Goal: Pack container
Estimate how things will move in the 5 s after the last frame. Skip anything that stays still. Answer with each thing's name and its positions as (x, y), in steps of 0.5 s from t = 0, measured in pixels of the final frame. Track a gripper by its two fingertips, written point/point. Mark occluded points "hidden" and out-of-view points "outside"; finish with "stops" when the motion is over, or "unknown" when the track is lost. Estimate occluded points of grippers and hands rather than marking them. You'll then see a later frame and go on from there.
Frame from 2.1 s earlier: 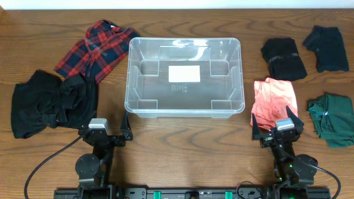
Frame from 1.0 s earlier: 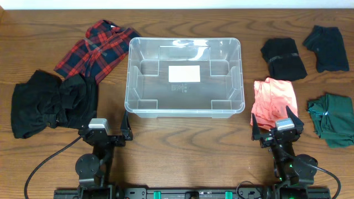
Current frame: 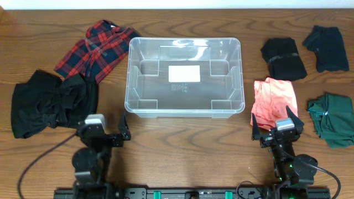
large black garment: (53, 103) (53, 103) (53, 103) (53, 103) (53, 103) (53, 103) (53, 104) (53, 105) (57, 105) (76, 98) (92, 79)
robot's left gripper: (93, 113)/(122, 111) (76, 103)/(106, 95) (83, 101)/(112, 96) (67, 97)/(95, 95) (67, 99)/(93, 101) (77, 94)/(101, 98) (67, 98)/(93, 99) (74, 104)/(76, 104) (66, 90)/(68, 90) (78, 84)/(80, 83) (80, 65)/(82, 65)

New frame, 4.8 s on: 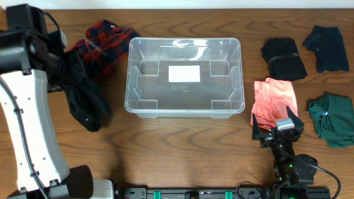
large black garment: (83, 91) (106, 60) (136, 56) (153, 71) (158, 77) (171, 81) (181, 84) (185, 85) stops
robot's left gripper: (76, 76)/(79, 75) (98, 52)/(100, 52) (119, 43)/(121, 43) (152, 56)/(154, 57) (157, 61)/(159, 62) (149, 57)/(169, 62) (178, 47)/(200, 56) (123, 30)/(147, 31) (78, 30)/(104, 31) (77, 44)/(101, 47) (53, 54)/(78, 48)

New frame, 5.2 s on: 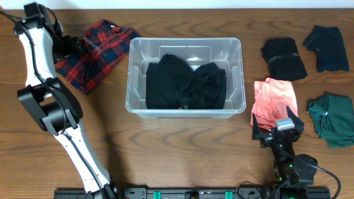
red plaid shirt: (96, 55) (96, 55) (97, 55) (98, 54) (100, 54) (95, 46) (90, 39) (88, 33) (118, 42) (170, 61) (191, 60)
robot's left gripper: (57, 62)/(81, 54) (53, 75)/(72, 60) (57, 80)/(72, 61) (69, 86)/(82, 67) (79, 75)/(80, 74) (79, 66)/(79, 65) (59, 33)/(60, 32) (77, 27)/(78, 26) (113, 47)/(114, 47) (165, 59)/(166, 60) (181, 53)/(182, 53)

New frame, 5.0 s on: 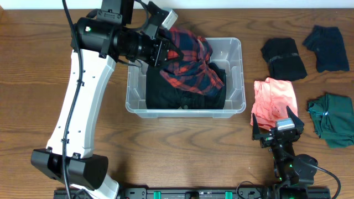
red plaid shirt: (190, 62) (200, 49) (207, 52) (207, 54) (201, 58) (195, 61) (192, 62) (192, 62) (194, 65) stops
robot's left gripper: (180, 54)/(181, 54) (191, 40)/(192, 41) (200, 44)/(200, 44) (181, 47)/(193, 51) (162, 44)/(177, 47) (149, 26)/(166, 32) (178, 36)/(181, 37) (187, 47)/(187, 47) (190, 58)/(191, 58) (190, 54)/(190, 54) (202, 36)/(202, 37)

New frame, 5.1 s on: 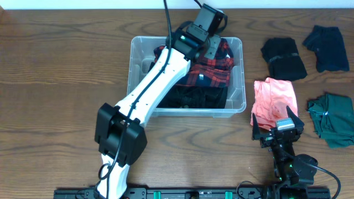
robot's left gripper: (205, 39)/(206, 39) (212, 48)/(212, 48) (216, 60)/(217, 61) (209, 52)/(214, 54) (106, 35)/(133, 34) (35, 69)/(60, 54) (54, 57)/(81, 47) (50, 47)/(77, 37) stops
robot's right gripper: (254, 113)/(286, 107) (254, 113)/(286, 107) (254, 113)/(286, 107) (254, 113)/(286, 107) (254, 113)/(286, 107) (254, 113)/(286, 107) (254, 113)/(286, 107) (254, 113)/(286, 107) (255, 112)/(287, 106) (256, 106)/(289, 99) (262, 48)/(290, 40)

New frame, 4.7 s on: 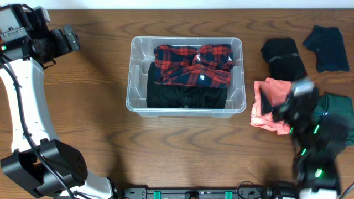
folded black garment with tape band: (284, 59) (284, 59) (284, 59) (284, 59) (284, 59) (276, 55) (281, 47) (289, 38) (243, 40) (190, 46) (165, 51)
robot's right gripper: (261, 83)/(296, 73) (262, 47)/(287, 43) (307, 58)/(322, 67) (301, 65)/(314, 72) (298, 70)/(307, 75) (285, 60)/(294, 64) (291, 64)/(291, 64) (310, 42)/(310, 42) (267, 38)/(267, 38) (198, 47)/(198, 47) (169, 50)/(169, 50)

